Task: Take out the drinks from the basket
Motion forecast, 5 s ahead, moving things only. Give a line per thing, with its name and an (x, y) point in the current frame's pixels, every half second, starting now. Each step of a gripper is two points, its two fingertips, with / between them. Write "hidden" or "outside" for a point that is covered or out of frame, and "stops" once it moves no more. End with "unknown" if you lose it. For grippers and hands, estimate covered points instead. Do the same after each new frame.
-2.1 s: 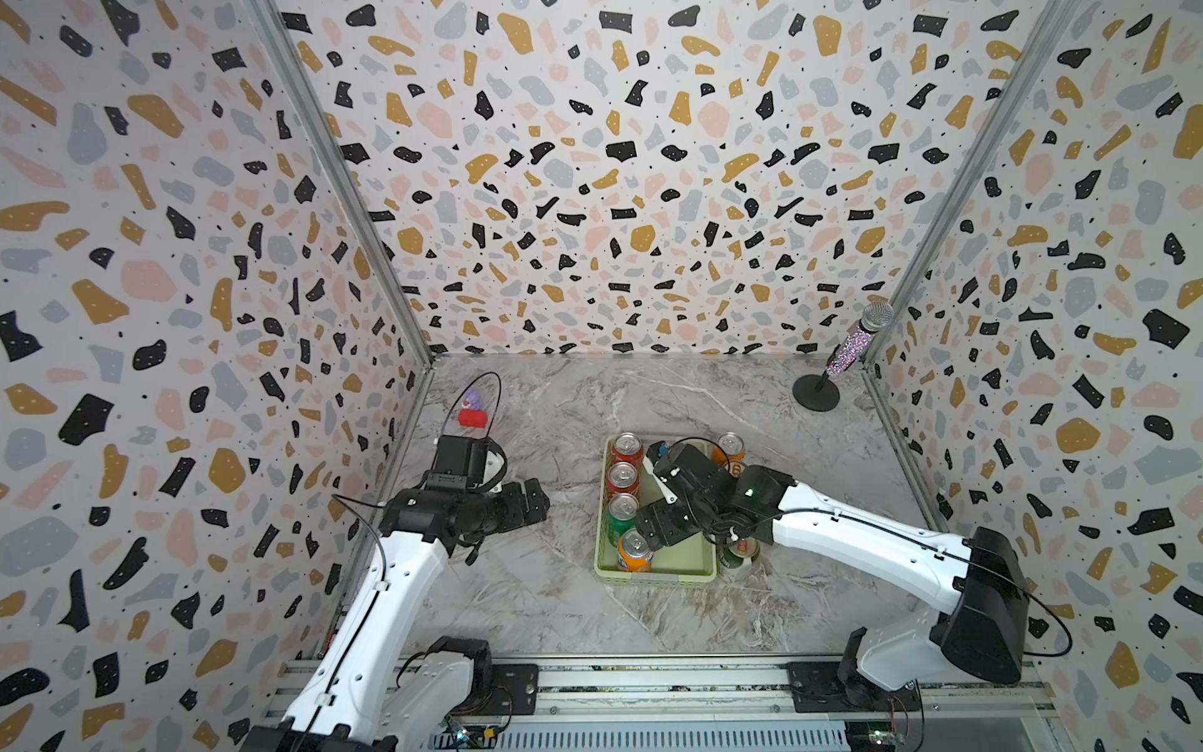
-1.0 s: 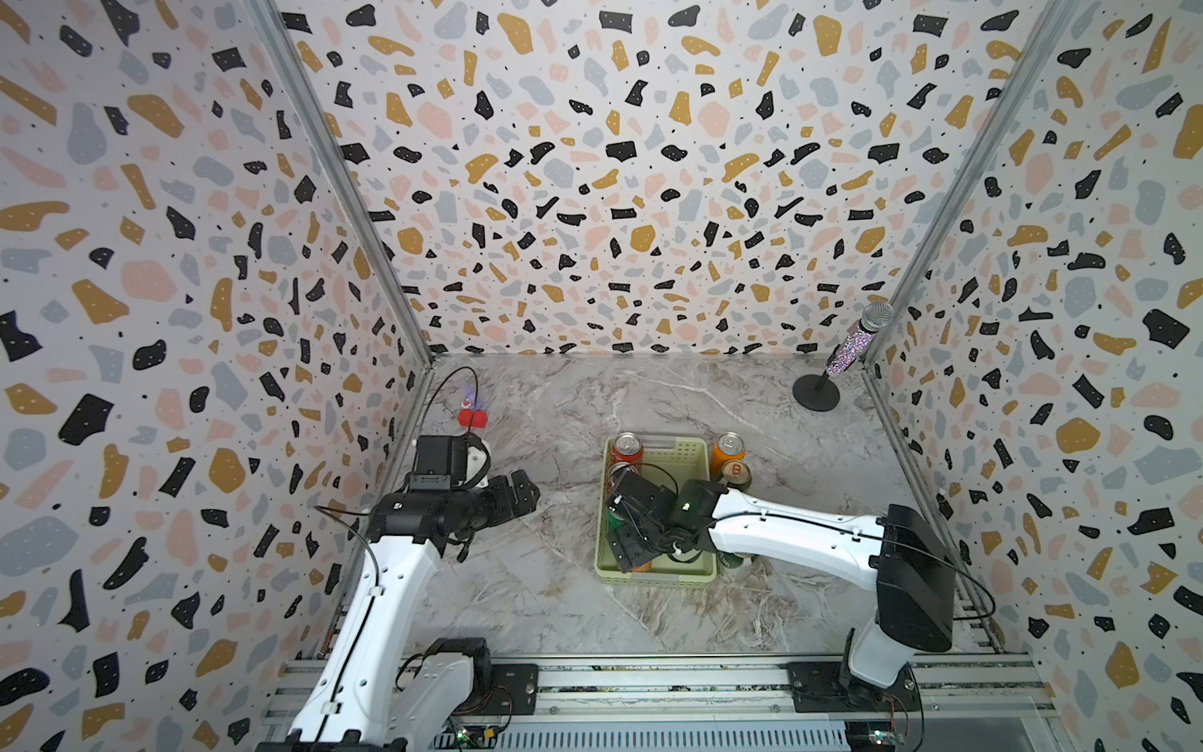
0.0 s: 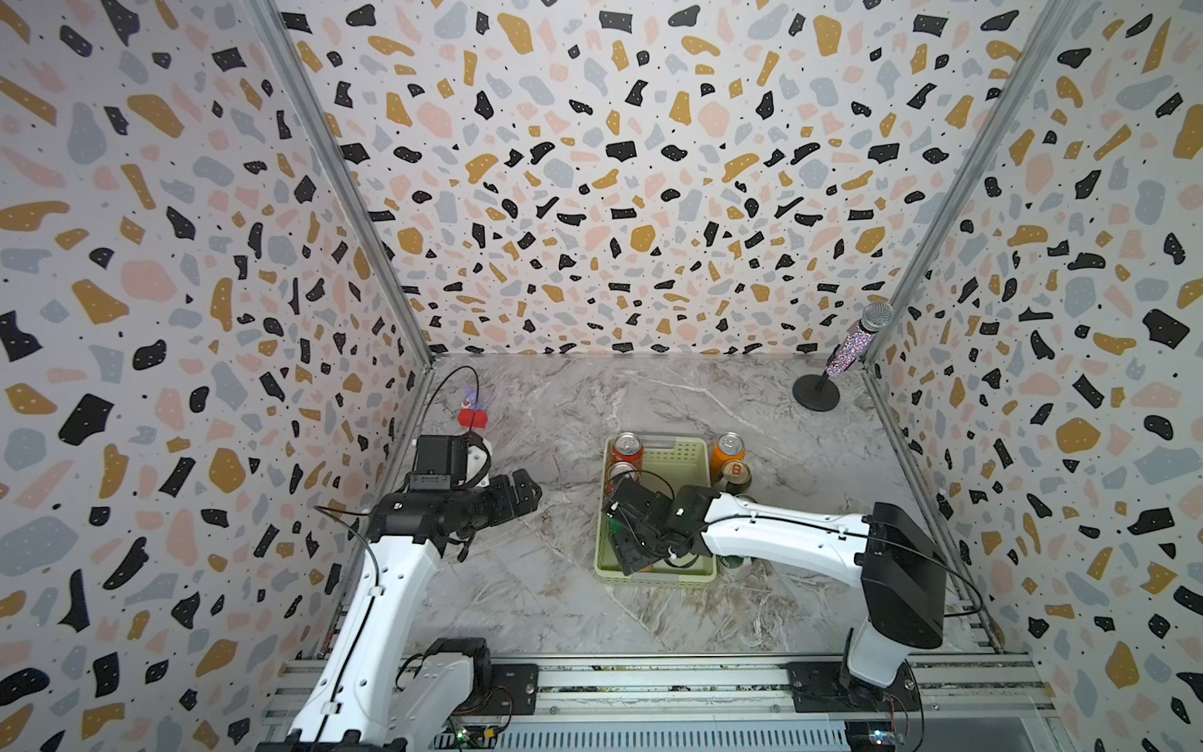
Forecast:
orange soda can: hidden (656, 541) (662, 549) (678, 587) (685, 608) stops
right gripper: (628, 570)/(617, 545) (648, 562)/(635, 536) (671, 571)/(655, 543) (686, 618)/(668, 589) (689, 644)/(671, 614) (688, 649)/(670, 619) (688, 650)/(670, 620) (685, 646)/(664, 611) (678, 603)/(657, 565) (635, 556)/(619, 523) (617, 535)/(600, 502)

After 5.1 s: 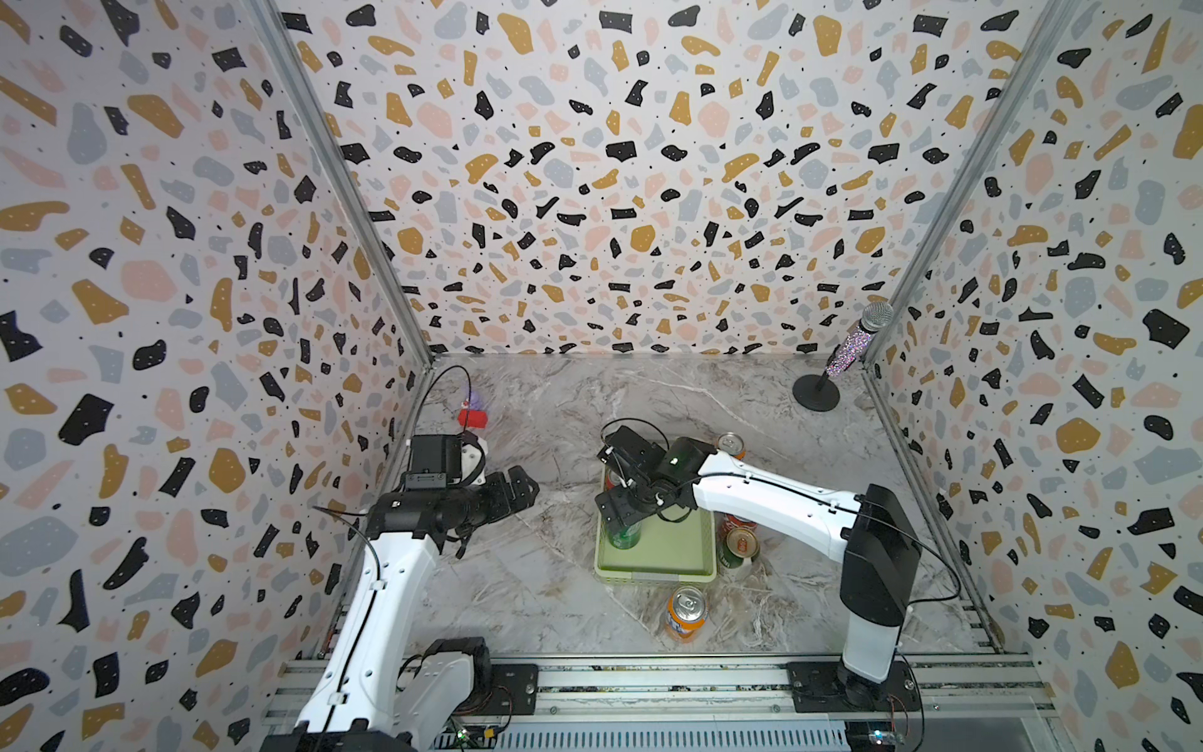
green soda can: (622, 521) (622, 521) (624, 523) (633, 521) (632, 522) (625, 547) (618, 587) (617, 605) (613, 617) hidden hidden
left gripper: (536, 500)/(526, 470) (538, 500)/(526, 470) (556, 493)/(539, 468) (567, 495)/(549, 472) (570, 496)/(552, 473) (562, 498)/(546, 473) stops
right gripper: (615, 532)/(598, 498) (611, 532)/(594, 498) (617, 536)/(601, 506) (627, 533)/(614, 503) (630, 537)/(616, 508) (630, 566)/(610, 540) (630, 611)/(607, 585) (627, 633)/(604, 605) (622, 650)/(597, 622) stops

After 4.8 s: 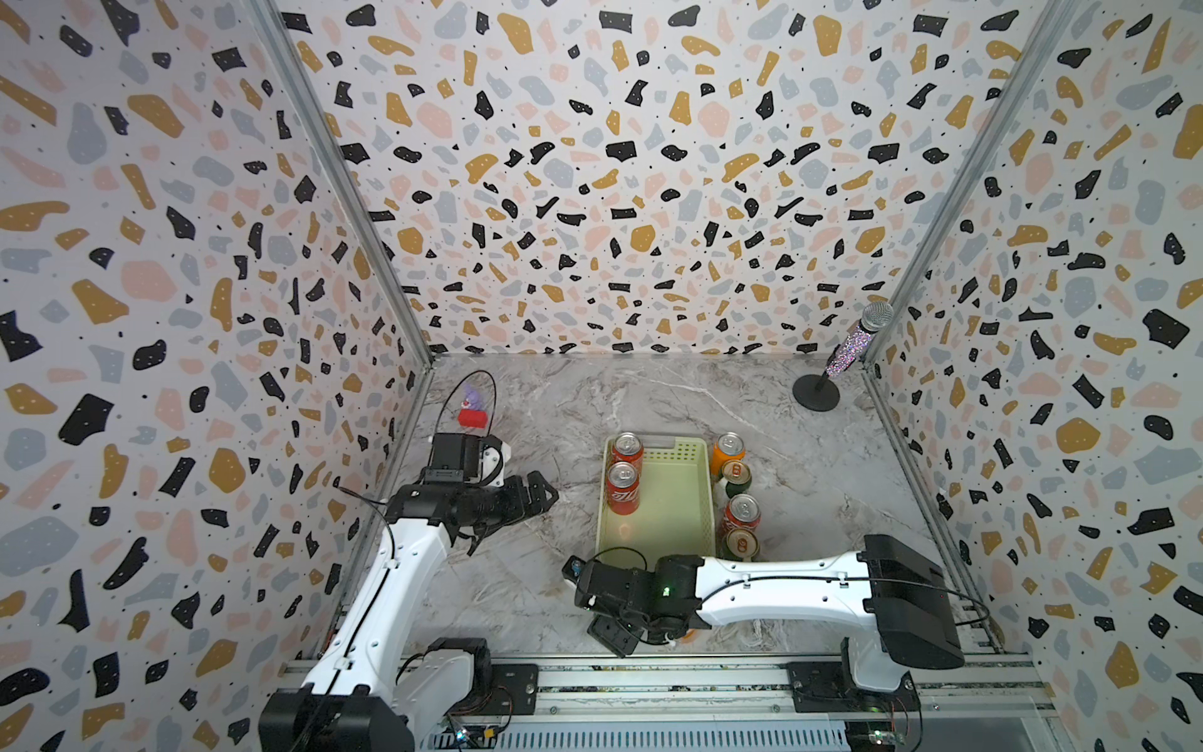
red soda can: (622, 489) (622, 489) (622, 489) (622, 489) (622, 489) (622, 489) (622, 489) (624, 489) (629, 488) (619, 489) (598, 493)
left gripper: (556, 500)/(543, 474) (556, 500)/(543, 474) (554, 497)/(539, 472) (551, 496)/(535, 471) (549, 494)/(532, 470) (550, 494)/(532, 470) (551, 494)/(532, 470) (551, 494)/(532, 470) (551, 494)/(532, 470) (543, 492)/(524, 468) (530, 488)/(510, 464)
right gripper: (618, 654)/(590, 626) (618, 656)/(588, 628) (614, 641)/(586, 612) (619, 577)/(597, 547) (627, 496)/(614, 465) (619, 494)/(606, 462) (613, 496)/(600, 464) (615, 496)/(602, 467) (620, 496)/(607, 467) (611, 500)/(596, 470) (591, 505)/(575, 477)

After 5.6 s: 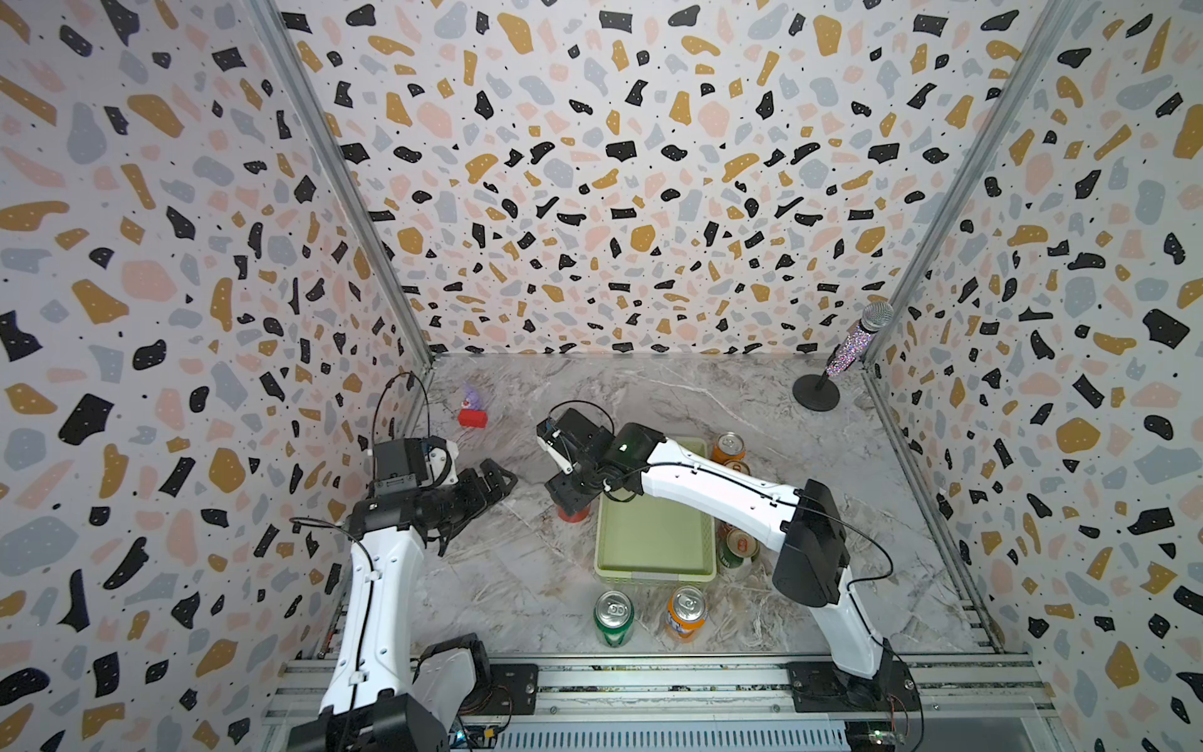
right gripper: (568, 511)/(549, 485) (563, 528)/(543, 502) (567, 534)/(548, 508) (566, 537)/(544, 508) (587, 484)/(569, 449) (609, 475)/(593, 440) (613, 474)/(600, 441) (614, 472)/(602, 439) (615, 470)/(604, 439) (619, 471)/(608, 441) (625, 456)/(615, 425)

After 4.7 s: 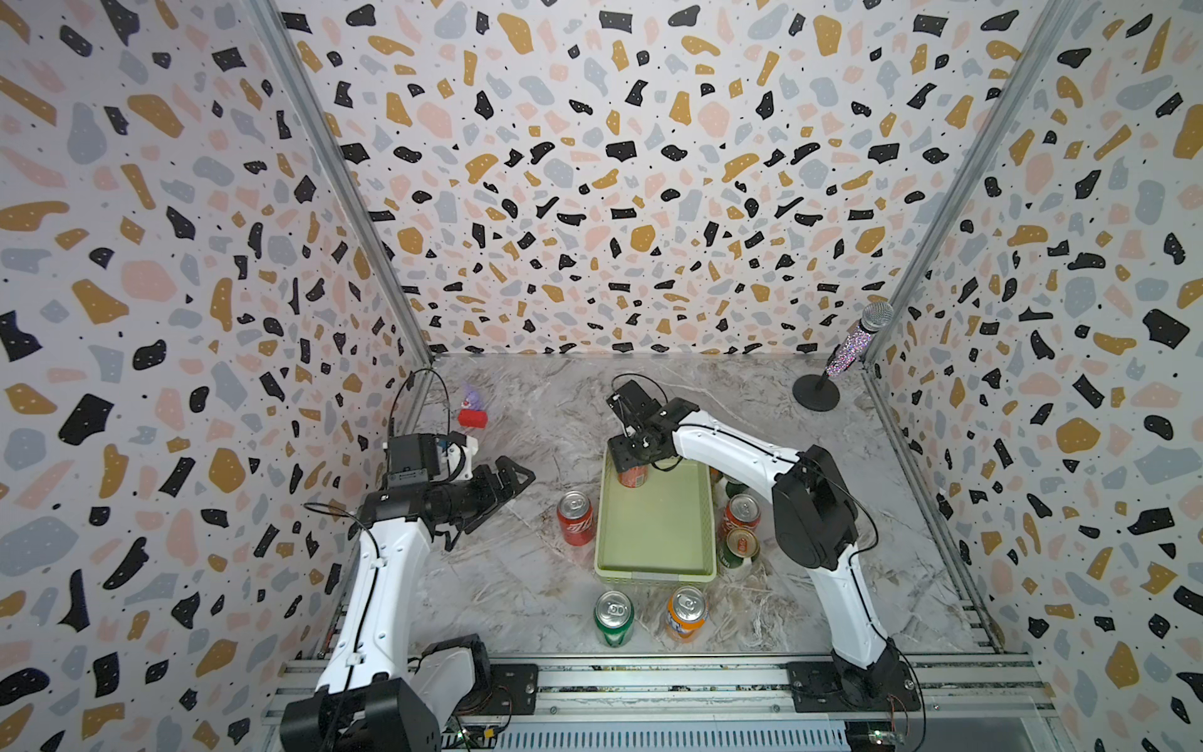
red soda can: (632, 462) (628, 441) (595, 446) (579, 458) (581, 469) stops
left gripper: (534, 479)/(508, 455) (533, 480)/(507, 455) (530, 481)/(505, 457) (528, 481)/(502, 457) (526, 479)/(500, 457) (526, 479)/(500, 457) (526, 479)/(500, 457) (524, 479)/(500, 457) (512, 481)/(491, 457) (495, 473)/(475, 449) (480, 477)/(460, 455)
right gripper: (620, 472)/(609, 442) (619, 453)/(609, 421) (588, 462)/(574, 430) (571, 470)/(556, 439) (570, 481)/(556, 453) (570, 488)/(556, 459) (570, 489)/(553, 458) (570, 478)/(553, 446) (631, 465)/(614, 430) (722, 476)/(714, 439) (763, 476)/(760, 441)

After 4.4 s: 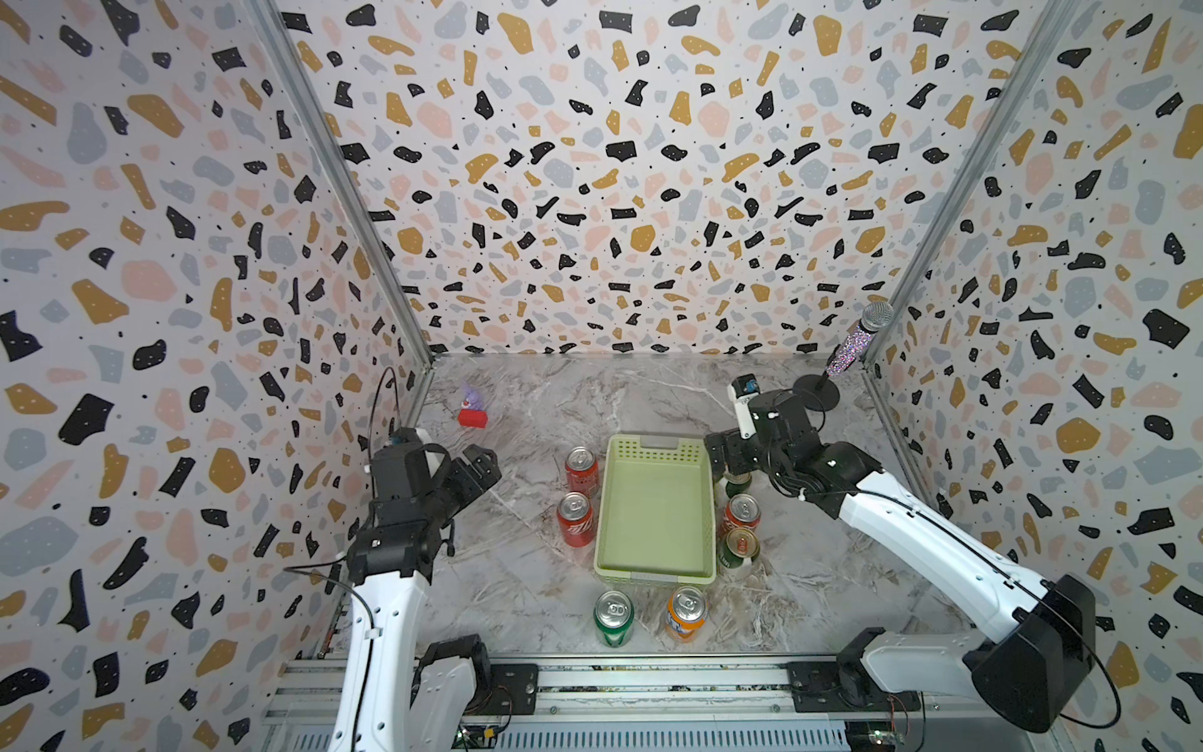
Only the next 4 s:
left gripper: (498, 472)/(477, 447) (483, 476)/(463, 454) (482, 475)/(457, 460) (495, 484)/(464, 471) (509, 485)/(463, 483) (524, 478)/(468, 479) stops
right gripper: (714, 476)/(705, 438) (755, 476)/(751, 441) (778, 481)/(777, 449) (782, 483)/(782, 451) (788, 500)/(788, 471) stops

